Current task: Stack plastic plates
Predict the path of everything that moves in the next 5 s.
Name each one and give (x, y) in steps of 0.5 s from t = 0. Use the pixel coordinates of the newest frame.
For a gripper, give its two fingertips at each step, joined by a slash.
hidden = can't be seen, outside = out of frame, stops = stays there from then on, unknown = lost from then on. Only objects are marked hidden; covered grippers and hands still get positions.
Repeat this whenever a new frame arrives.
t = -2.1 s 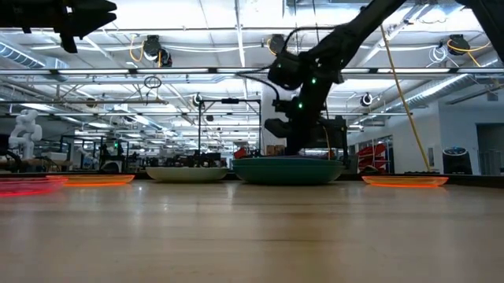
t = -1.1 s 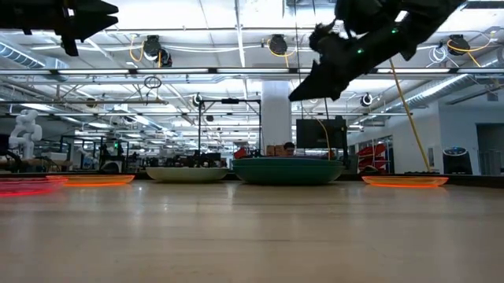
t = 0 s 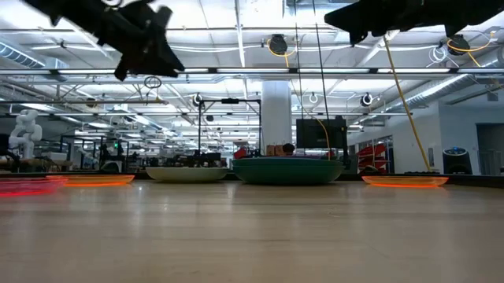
pale green plate: (187, 175) (187, 175) (187, 175) (187, 175) (187, 175) (187, 175) (186, 174) (182, 171) (184, 174) (186, 146) (204, 125)
robot's left gripper: (179, 76)/(185, 71) (166, 120)/(172, 120) (150, 155)/(157, 156) (153, 161)/(160, 161) (156, 161)/(157, 161) (155, 160)/(162, 160) (151, 171)/(160, 172) (154, 177)/(162, 177) (160, 176)/(160, 176) (159, 138)/(160, 139) (181, 93)/(182, 93)
robot's right gripper: (323, 17)/(323, 17) (327, 23)/(327, 23) (327, 27)/(327, 27) (328, 29)/(328, 29) (328, 30)/(328, 30) (329, 31)/(329, 31) (329, 33)/(329, 33) (329, 35)/(329, 35) (330, 37)/(330, 37) (332, 43)/(332, 43) (327, 61)/(327, 61)

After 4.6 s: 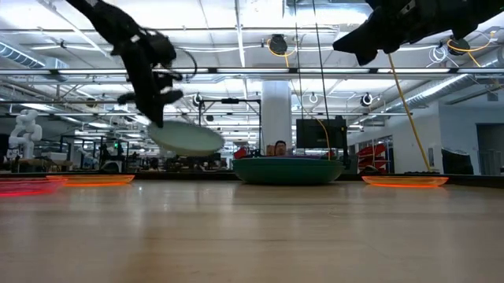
pale green plate: (186, 139) (208, 121) (230, 103) (246, 96) (249, 96) (251, 94) (258, 97) (266, 102) (279, 114) (276, 140) (276, 150)
robot's left gripper: (161, 127)/(161, 127) (186, 89)/(186, 89) (200, 67)/(201, 67) (213, 76)/(214, 76) (214, 74)/(214, 74) (217, 73)/(219, 73) (211, 64)/(220, 65) (202, 64)/(210, 67) (192, 55)/(200, 58) (165, 41)/(173, 42) (160, 40)/(168, 41)
robot's right gripper: (332, 44)/(332, 44) (324, 70)/(324, 70) (302, 61)/(303, 66) (288, 58)/(292, 63) (276, 72)/(281, 76) (277, 77)/(278, 77) (278, 83)/(278, 84) (287, 98)/(287, 99) (304, 106)/(305, 106) (298, 137)/(298, 137) (295, 146)/(296, 146)

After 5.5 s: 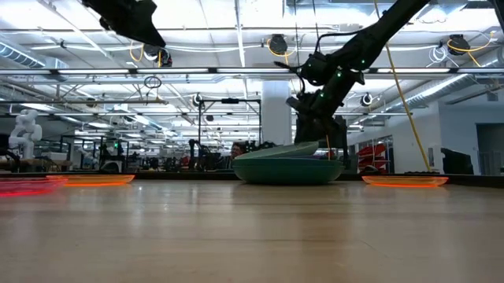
robot's left gripper: (158, 45)/(165, 46) (146, 61)/(153, 62) (128, 76)/(137, 75) (126, 123)/(133, 125) (118, 148)/(127, 152) (123, 164)/(132, 169) (121, 175)/(128, 181) (121, 175)/(130, 181) stops
robot's right gripper: (295, 145)/(301, 147) (300, 117)/(304, 119) (303, 87)/(304, 89) (306, 25)/(304, 27) (308, 35)/(306, 37) (327, 43)/(325, 46) (339, 55)/(337, 59) (340, 57)/(338, 60) stops

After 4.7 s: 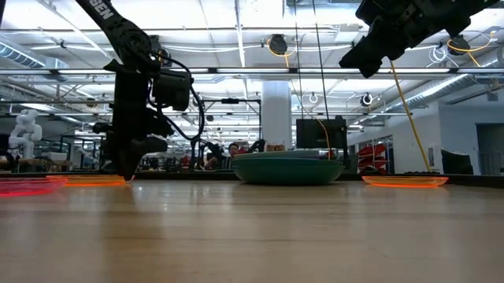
translucent orange plate: (91, 180) (91, 180) (91, 180) (99, 180) (106, 172) (150, 142) (209, 101) (244, 98) (254, 122) (259, 132) hidden
robot's left gripper: (123, 177)/(129, 180) (124, 177)/(129, 180) (124, 177)/(129, 180) (127, 178)/(127, 179) (127, 167)/(127, 167) (160, 122)/(160, 122) (210, 69)/(210, 69) (239, 74)/(239, 74) (253, 109)/(253, 109) (260, 118)/(260, 118) (258, 118)/(259, 119)

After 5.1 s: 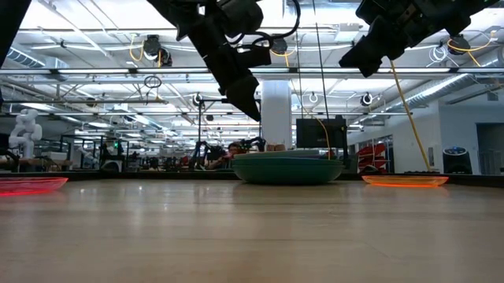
translucent orange plate: (405, 182) (405, 182) (405, 182) (405, 182) (405, 182) (405, 182) (405, 182) (404, 181) (402, 178) (402, 170) (365, 159)
robot's left gripper: (258, 118)/(259, 119) (249, 122)/(249, 124) (196, 111)/(195, 112) (172, 68)/(171, 68) (163, 56)/(163, 56) stops
robot's right gripper: (341, 59)/(339, 62) (347, 72)/(345, 75) (357, 100)/(357, 102) (375, 130)/(377, 131) (434, 154)/(437, 153) (384, 149)/(389, 148) (388, 177)/(394, 173) (382, 182)/(386, 178) (382, 185)/(383, 185) (388, 169)/(388, 169) (348, 117)/(348, 117)

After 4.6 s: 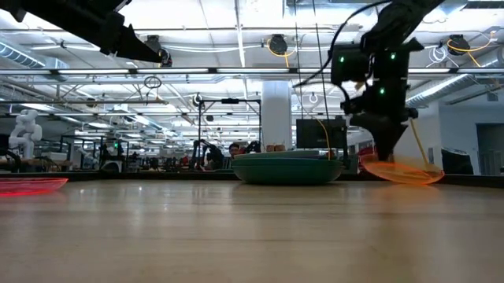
translucent orange plate: (402, 169) (355, 157) (309, 144) (281, 139) (277, 147) (270, 153) hidden hidden hidden hidden hidden
robot's left gripper: (162, 60)/(162, 60) (162, 58)/(163, 58) (162, 59)/(163, 59) (162, 60)/(162, 60) (162, 60)/(162, 60) (161, 60)/(162, 60) (160, 66)/(160, 64) (160, 65)/(161, 64) (154, 86)/(156, 85) (143, 124)/(145, 122) (83, 157)/(84, 154)
robot's right gripper: (385, 160)/(385, 160) (333, 106)/(333, 106) (283, 112)/(283, 112) (285, 136)/(285, 136) (282, 136)/(282, 134) (289, 136)/(289, 133) (260, 138)/(261, 135) (259, 154)/(259, 153) (252, 127)/(252, 126) (270, 52)/(270, 53) (286, 47)/(286, 47)

